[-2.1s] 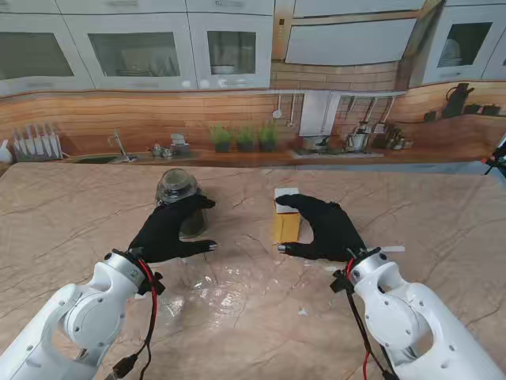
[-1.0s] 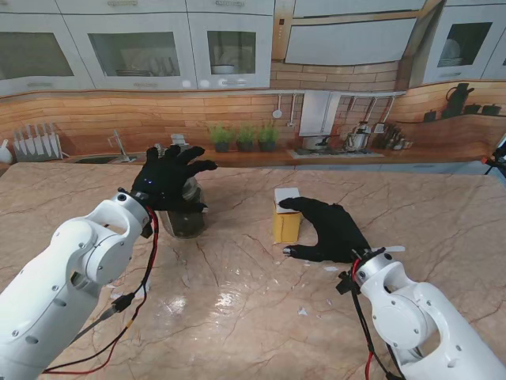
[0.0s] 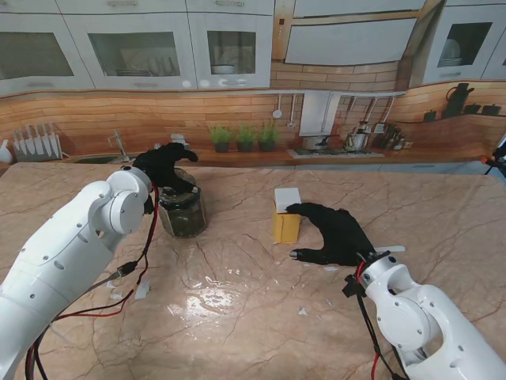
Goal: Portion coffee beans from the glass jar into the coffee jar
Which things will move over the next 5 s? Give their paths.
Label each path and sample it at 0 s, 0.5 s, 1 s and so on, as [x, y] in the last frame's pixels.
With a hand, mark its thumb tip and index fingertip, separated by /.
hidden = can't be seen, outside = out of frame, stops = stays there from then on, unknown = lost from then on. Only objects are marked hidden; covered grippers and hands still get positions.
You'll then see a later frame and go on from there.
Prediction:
glass jar of coffee beans: [182, 210] [182, 212] [183, 216] [187, 220] [191, 222] [194, 222] [199, 224] [204, 229] [208, 233] [208, 236] [210, 241]
clear glass lid: [177, 184] [178, 188] [179, 192] [183, 197] [190, 199] [193, 199] [197, 201] [203, 206] [207, 210] [207, 213] [208, 217]
left hand: [197, 190]/[197, 159] [197, 200]/[198, 170] [198, 210]/[200, 179] [202, 216]/[207, 185] [209, 215]/[215, 186] [213, 217]/[220, 187] [217, 219]/[225, 190] [222, 225]/[232, 197] [225, 231]/[237, 201] [226, 235]/[236, 203] [227, 240]/[238, 209]
right hand: [290, 254]/[286, 209] [286, 253]/[281, 208] [282, 252]/[277, 207] [280, 251]/[276, 205] [280, 251]/[276, 204] [279, 251]/[275, 205] stops

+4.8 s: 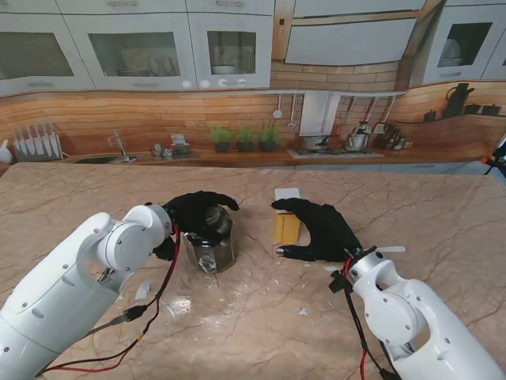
clear glass lid: [208, 217] [208, 218] [208, 218] [208, 218] [208, 218] [208, 218] [207, 217] [205, 210] [190, 199] [155, 193] [122, 208]
left hand: [226, 240]/[238, 209] [228, 240]/[239, 208] [233, 236]/[242, 203] [226, 227]/[237, 195] [214, 227]/[230, 199] [213, 232]/[226, 209] [214, 231]/[225, 211] [214, 224]/[222, 203] [199, 211]/[206, 189] [165, 206]/[171, 184] [134, 217]/[134, 197]

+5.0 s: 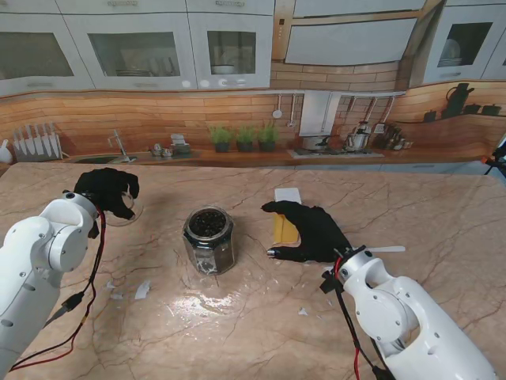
clear glass lid: [122, 208] [119, 226] [117, 230] stops
left hand: [134, 217]/[134, 197] [134, 232]/[134, 214] [130, 234]/[129, 218] [130, 231]/[129, 215] [138, 221]/[135, 200] [154, 205]/[152, 177] [163, 200]/[164, 169] [168, 199]/[169, 167] [168, 199]/[169, 166] [170, 201]/[172, 167] [185, 211]/[187, 172]
right hand: [266, 253]/[262, 207] [266, 253]/[261, 207] [266, 252]/[261, 207] [268, 252]/[263, 206] [273, 251]/[268, 205] [290, 236]/[280, 192] [295, 224]/[281, 186] [290, 215]/[277, 181] [290, 218]/[276, 185] [292, 227]/[280, 193] [286, 226]/[273, 189]

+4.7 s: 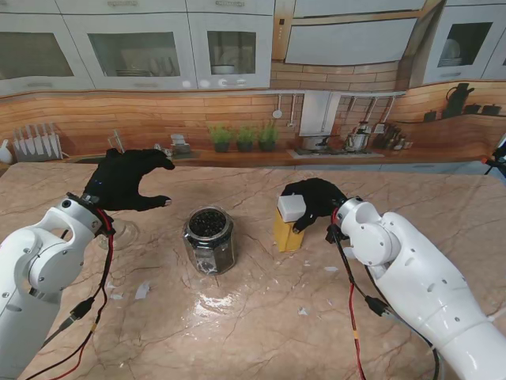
yellow coffee jar: [289, 228] [273, 219] [256, 211] [243, 205] [237, 206] [239, 209] [243, 222] [249, 242] [252, 247] [254, 249] [256, 250]
white square lid: [292, 207] [281, 197] [271, 187] [262, 179] [255, 181] [251, 185] [253, 197] [255, 215] [259, 220] [263, 222] [265, 224]
left hand: [171, 202]/[174, 167] [194, 217]/[195, 175] [217, 232]/[216, 183] [238, 241]/[233, 186] [248, 234]/[233, 177] [250, 230]/[234, 181] [253, 243]/[236, 196] [255, 263]/[239, 215] [258, 267]/[242, 219] [260, 269]/[245, 220] [262, 270]/[247, 221]
right hand: [293, 230]/[281, 196] [282, 223]/[267, 185] [270, 215]/[253, 175] [259, 210]/[240, 167] [252, 213]/[235, 167] [250, 216]/[232, 170] [257, 220]/[236, 173] [267, 223]/[240, 179] [273, 229]/[244, 189] [278, 236]/[247, 201] [285, 241]/[246, 208]

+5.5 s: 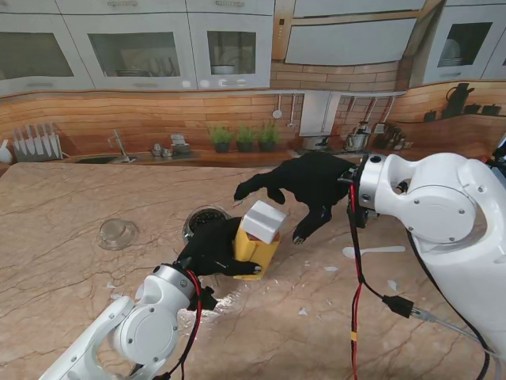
yellow coffee jar: [255, 249] [255, 246] [256, 243] [256, 244] [256, 244] [255, 240] [254, 237] stops
white square lid: [263, 222] [261, 217] [263, 213] [266, 215] [266, 216] [263, 212] [259, 209] [261, 210] [262, 211] [260, 210] [258, 209]
left hand: [261, 269]/[246, 220] [261, 264]/[244, 216] [263, 261]/[244, 213] [262, 262]/[244, 214] [262, 261]/[244, 214] [262, 258]/[243, 211] [262, 255]/[242, 208] [263, 255]/[243, 208] [262, 256]/[243, 208] [261, 255]/[241, 207] [259, 254]/[240, 206]
right hand: [295, 241]/[236, 199] [263, 222]/[260, 190] [264, 230]/[259, 194] [274, 232]/[248, 202] [284, 225]/[242, 207] [271, 225]/[247, 200] [258, 225]/[253, 193] [269, 220]/[248, 197] [277, 218]/[243, 200] [269, 222]/[245, 196] [261, 226]/[247, 192]

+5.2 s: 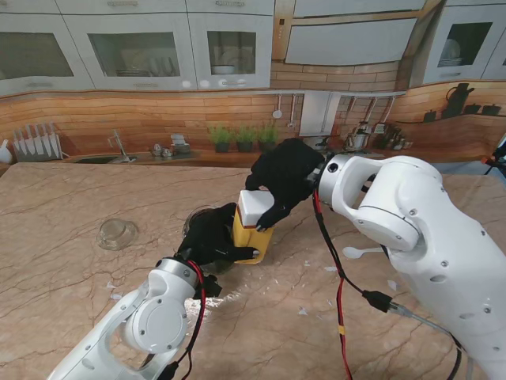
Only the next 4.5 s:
yellow coffee jar: [252, 234] [252, 235] [252, 236] [252, 236] [252, 236] [252, 237] [251, 235] [250, 233] [242, 234] [231, 236]
white square lid: [257, 208] [257, 208] [256, 207] [258, 209] [260, 210] [262, 212] [267, 205] [273, 197] [286, 201] [299, 215]
left hand: [259, 253]/[239, 206] [259, 254]/[239, 206] [259, 254]/[239, 207] [258, 255]/[239, 207] [257, 255]/[239, 208] [256, 256]/[239, 209] [255, 255]/[237, 208] [254, 254]/[234, 206] [247, 256]/[226, 207] [236, 260]/[215, 208]
right hand: [258, 228]/[248, 190] [254, 216]/[253, 182] [249, 204]/[258, 173] [255, 209]/[256, 177] [265, 219]/[252, 185] [274, 230]/[249, 193] [280, 225]/[254, 185] [287, 220]/[258, 177] [298, 223]/[274, 181] [307, 234]/[291, 197]

